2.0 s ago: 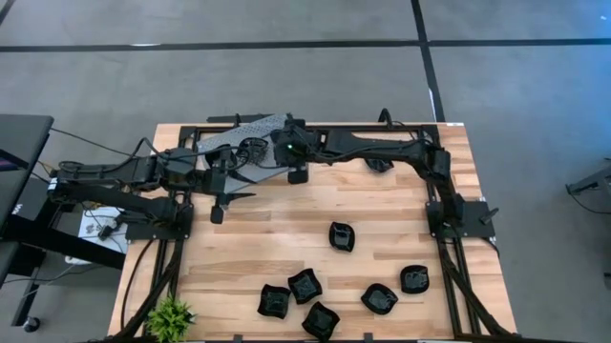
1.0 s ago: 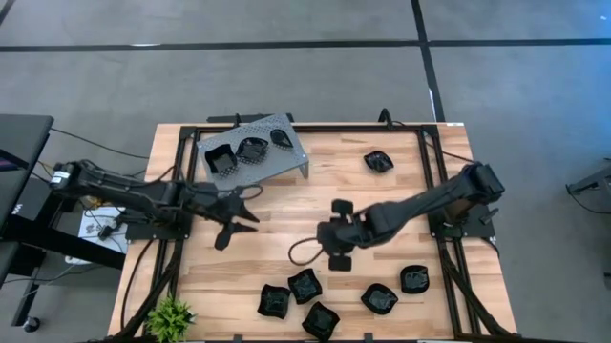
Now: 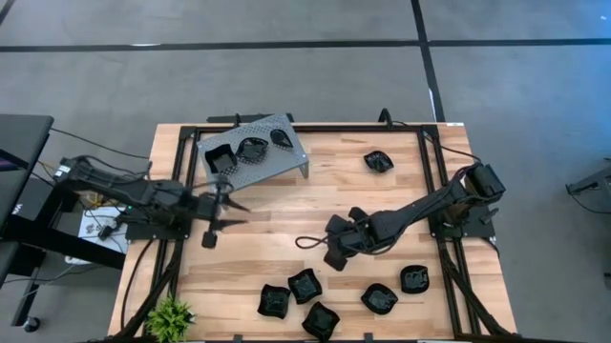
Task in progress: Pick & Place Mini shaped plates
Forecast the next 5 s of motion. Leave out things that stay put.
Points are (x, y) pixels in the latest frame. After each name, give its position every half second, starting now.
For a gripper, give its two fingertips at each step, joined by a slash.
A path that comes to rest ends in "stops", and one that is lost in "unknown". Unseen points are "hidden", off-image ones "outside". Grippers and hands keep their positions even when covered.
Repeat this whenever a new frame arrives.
black leaf-shaped plate: hidden hidden hidden (342, 236) (342, 236) (340, 238) hidden (306, 238) (303, 237) (302, 236) (298, 236)
robot's left gripper: (251, 212)/(249, 221) (251, 205)/(250, 214) (256, 208)/(255, 217) (256, 208)/(255, 217) (256, 208)/(255, 217) (256, 208)/(255, 217) (256, 230)/(252, 238) (287, 246)/(284, 253) (299, 242)/(297, 250) stops
robot's right gripper: (331, 240)/(334, 234) (330, 243)/(333, 237) (330, 247)/(333, 242) (330, 255)/(333, 250) (332, 253)/(334, 251) (335, 252)/(335, 251) (330, 256)/(330, 256) (308, 250)/(308, 250) (305, 246)/(305, 246) stops

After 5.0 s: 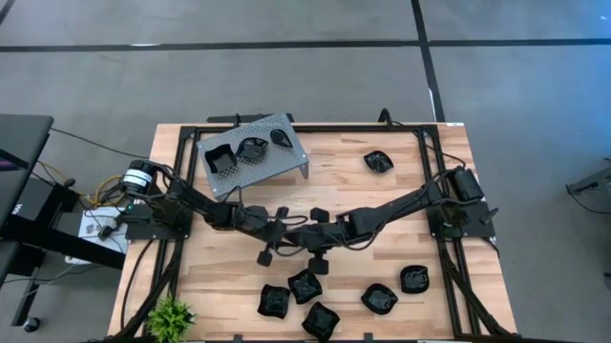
black leaf-shaped plate: (298, 236) (292, 238) (274, 230) (255, 170) (253, 153) (252, 146) stops
robot's left gripper: (298, 245)/(297, 246) (292, 250)/(292, 250) (264, 249)/(264, 249) (251, 173)/(251, 173) (259, 157)/(259, 157) (257, 153)/(257, 154) (263, 164)/(265, 170) (264, 232)/(262, 238) (260, 248)/(257, 253) (261, 248)/(258, 253) (265, 236)/(264, 241)
robot's right gripper: (302, 246)/(302, 246) (300, 245)/(300, 240) (302, 238)/(303, 232) (301, 231)/(302, 226) (299, 224)/(301, 219) (300, 225)/(301, 220) (300, 226)/(301, 221) (296, 233)/(297, 228) (295, 238)/(296, 233) (359, 203)/(361, 198) (372, 182)/(377, 173)

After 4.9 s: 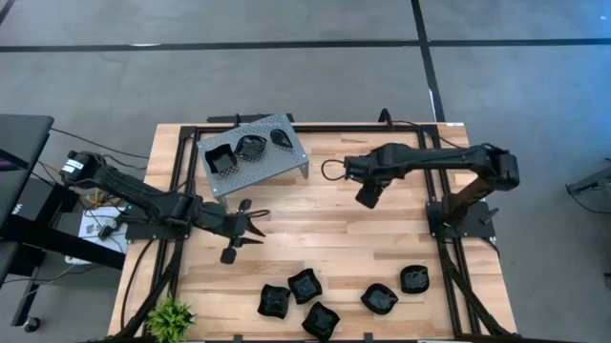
black leaf-shaped plate: hidden (378, 161) (379, 163) (379, 169) (349, 195) (313, 194) (273, 163) (253, 142) stops
robot's left gripper: (265, 238)/(263, 243) (266, 233)/(265, 239) (266, 233)/(265, 238) (267, 233)/(265, 238) (268, 233)/(266, 238) (266, 236)/(265, 241) (251, 217)/(249, 224) stops
robot's right gripper: (373, 184)/(378, 177) (370, 180)/(377, 169) (372, 178)/(377, 170) (375, 175)/(375, 175) (368, 194)/(368, 194) (332, 209)/(332, 209) (273, 174)/(273, 173) (256, 150)/(256, 150) (260, 149)/(260, 146) (262, 161)/(262, 153) (308, 190)/(309, 184)

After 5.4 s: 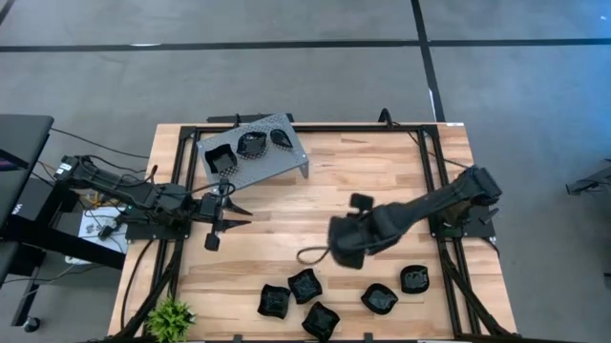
black square plate: (305, 286) (305, 286) (305, 286) (305, 286) (305, 286) (305, 286) (306, 284) (305, 276) (299, 252) (268, 206) (236, 165)
robot's left gripper: (252, 215)/(251, 221) (252, 215)/(251, 221) (252, 215)/(251, 221) (252, 215)/(251, 221) (253, 215)/(252, 222) (253, 215)/(252, 221) (253, 215)/(252, 221) (253, 215)/(252, 221) (251, 211)/(251, 217) (248, 206)/(248, 213) (231, 180)/(232, 187)
robot's right gripper: (343, 229)/(344, 223) (320, 258)/(321, 253) (305, 300)/(304, 295) (307, 305)/(305, 300) (307, 305)/(305, 300) (310, 304)/(308, 299) (315, 298)/(313, 293) (310, 290)/(310, 289) (298, 264)/(298, 264) (267, 216)/(267, 216) (238, 182)/(238, 182)

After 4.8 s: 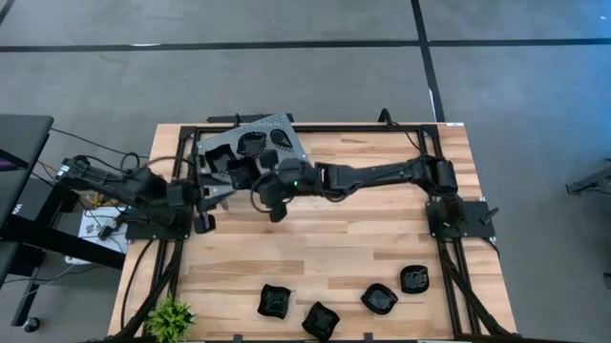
black square plate: (243, 173) (225, 153) (225, 149) (239, 165) (262, 195) (285, 224) (283, 232) (278, 232) (274, 234) (271, 237) (274, 232)
robot's left gripper: (235, 186)/(236, 193) (231, 180)/(232, 187) (231, 180)/(232, 187) (234, 166)/(236, 172) (245, 188)/(246, 195) (269, 223)/(266, 234) (276, 239)/(271, 249) (275, 239)/(271, 247) (275, 241)/(273, 246) (273, 246)/(273, 246) (274, 248)/(273, 248)
robot's right gripper: (247, 188)/(247, 188) (229, 168)/(229, 168) (228, 160)/(228, 160) (234, 161)/(234, 161) (270, 186)/(270, 185) (293, 235)/(293, 235) (286, 242)/(286, 242) (292, 241)/(292, 241) (285, 243)/(285, 243) (283, 245)/(280, 239) (288, 234)/(284, 224)

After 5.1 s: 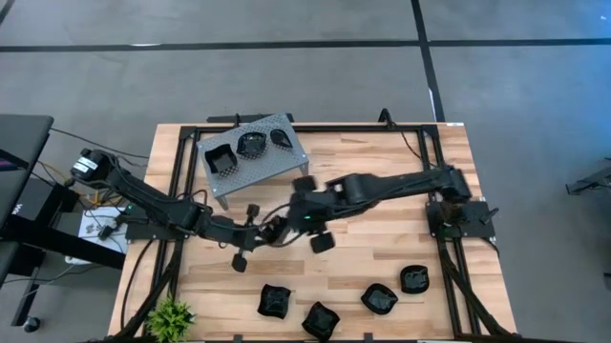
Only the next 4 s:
black square plate: (275, 231) (255, 171) (221, 152) stops
robot's left gripper: (274, 243)/(274, 243) (261, 174)/(261, 174) (229, 157)/(229, 157) (226, 162)/(227, 162) (228, 159)/(231, 163) (242, 195)/(243, 200) (257, 240)/(255, 246) (269, 277)/(267, 282) (275, 283)/(273, 288)
robot's right gripper: (297, 227)/(294, 217) (335, 227)/(335, 219) (336, 208)/(338, 201) (336, 209)/(337, 202) (334, 208)/(335, 201) (328, 203)/(331, 197) (320, 216)/(322, 210) (312, 222)/(314, 216) (312, 222)/(314, 216)

